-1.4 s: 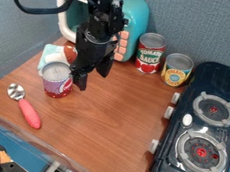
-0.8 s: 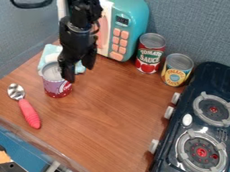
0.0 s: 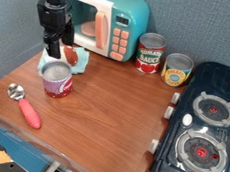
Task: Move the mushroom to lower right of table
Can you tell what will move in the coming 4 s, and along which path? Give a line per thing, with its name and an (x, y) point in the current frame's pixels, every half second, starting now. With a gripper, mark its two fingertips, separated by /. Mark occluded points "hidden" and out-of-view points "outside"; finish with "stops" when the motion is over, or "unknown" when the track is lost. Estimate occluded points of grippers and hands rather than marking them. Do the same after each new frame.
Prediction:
plush mushroom with brown cap: (64, 56) (64, 56) (64, 58) (67, 54) (72, 46) (84, 86) (96, 127) (102, 147) (103, 151)
light blue cloth: (63, 60) (63, 60) (64, 61) (64, 63) stops
black robot gripper: (57, 58)/(70, 45) (56, 59)/(67, 46) (58, 59)/(65, 49) (63, 53)/(69, 46) (70, 43)/(75, 37) (83, 83)/(90, 77) (96, 124)/(105, 117) (101, 144)/(112, 136) (98, 149)/(118, 137)

